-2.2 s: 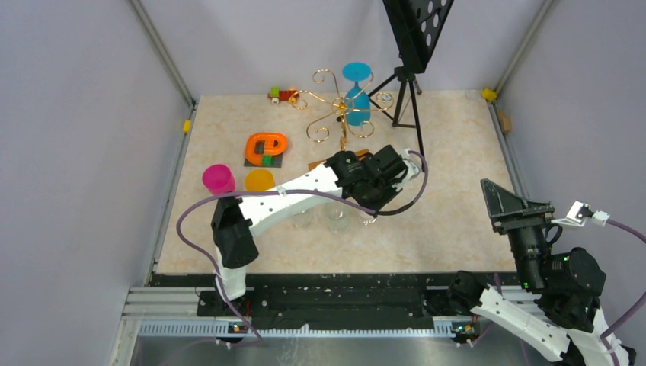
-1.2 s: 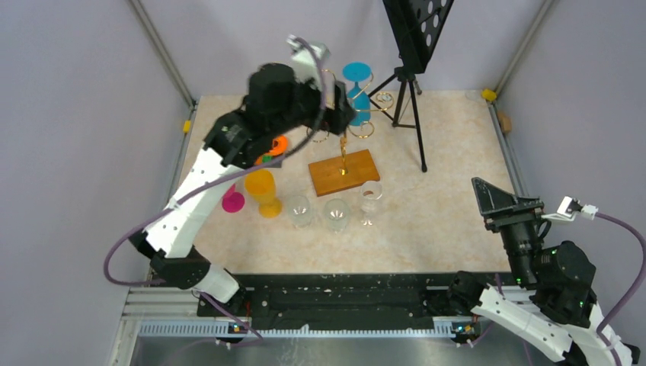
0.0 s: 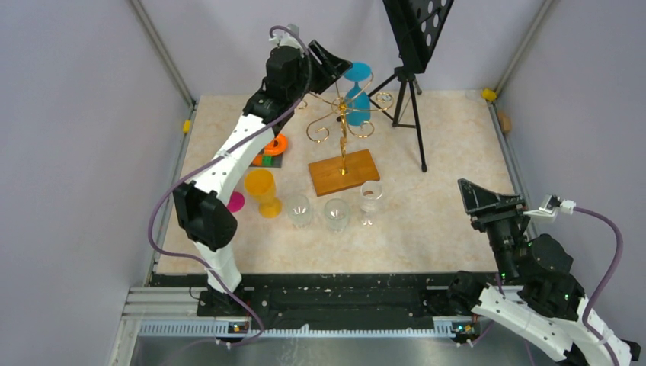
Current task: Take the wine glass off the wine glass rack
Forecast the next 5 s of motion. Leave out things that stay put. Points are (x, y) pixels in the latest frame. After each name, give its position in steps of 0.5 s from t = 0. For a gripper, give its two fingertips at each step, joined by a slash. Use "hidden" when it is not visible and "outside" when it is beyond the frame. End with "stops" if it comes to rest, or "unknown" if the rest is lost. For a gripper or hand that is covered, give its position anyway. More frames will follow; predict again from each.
blue wine glass: (357, 97) (357, 97) (360, 96) (371, 91) (374, 86) (366, 87) (362, 88) (359, 90) (358, 94) (359, 93) (364, 87)
robot's left gripper: (340, 72)/(351, 63) (341, 73)/(352, 62) (343, 74)/(352, 65) (350, 71)/(355, 64) (345, 74)/(352, 65) (342, 77)/(349, 68) (342, 79)/(349, 69) (341, 80)/(348, 68) (347, 77)/(352, 66) (352, 72)/(352, 72) (355, 66)/(355, 66)

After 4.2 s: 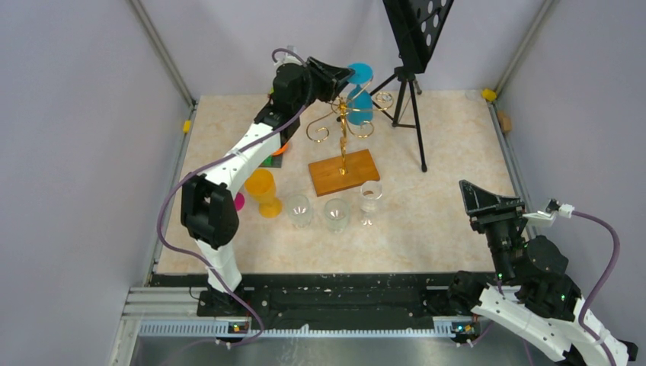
blue wine glass: (359, 96) (359, 91) (368, 83) (367, 90) (346, 79) (341, 56) (341, 42) (340, 55) (339, 70) (338, 81) (340, 83)
robot's left gripper: (349, 76)/(352, 70) (352, 72)/(352, 72) (360, 64)/(360, 64) (361, 71)/(361, 71) (340, 62)/(340, 62) (334, 46)/(334, 46) (331, 38)/(331, 38) (315, 44)/(315, 44) (307, 68)/(307, 68) (296, 71)/(296, 71) (294, 75)/(294, 75)
robot's right gripper: (463, 180)/(466, 186) (463, 180)/(466, 186) (464, 180)/(466, 187) (464, 180)/(466, 187) (463, 180)/(465, 187) (455, 177)/(460, 184) (418, 172)/(428, 173) (404, 160)/(412, 157) (386, 125)/(395, 120) (400, 104)/(396, 95) (398, 121)/(386, 104)

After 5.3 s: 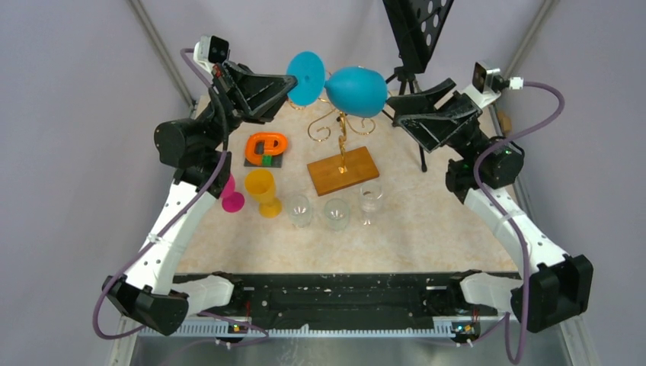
blue wine glass: (341, 86) (340, 87) (342, 94) (350, 100) (365, 101) (398, 105) (434, 145) (424, 177) (415, 200) (412, 199) (409, 198)
robot's left gripper: (295, 77)/(295, 77) (292, 80)/(292, 80) (288, 85)/(288, 85) (292, 88)/(292, 88) (314, 97)/(287, 95) (309, 122)/(314, 124) (238, 127)/(264, 128) (226, 136)/(257, 134) (226, 137)/(258, 136) (232, 141)/(265, 141) (200, 145)/(236, 142)
robot's right gripper: (399, 117)/(390, 101) (383, 112)/(377, 97) (383, 129)/(377, 117) (379, 127)/(379, 127) (388, 131)/(388, 131) (405, 122)/(405, 122) (431, 154)/(431, 154) (413, 193)/(413, 193) (407, 200)/(407, 200) (401, 200)/(412, 198) (406, 178)/(423, 176)

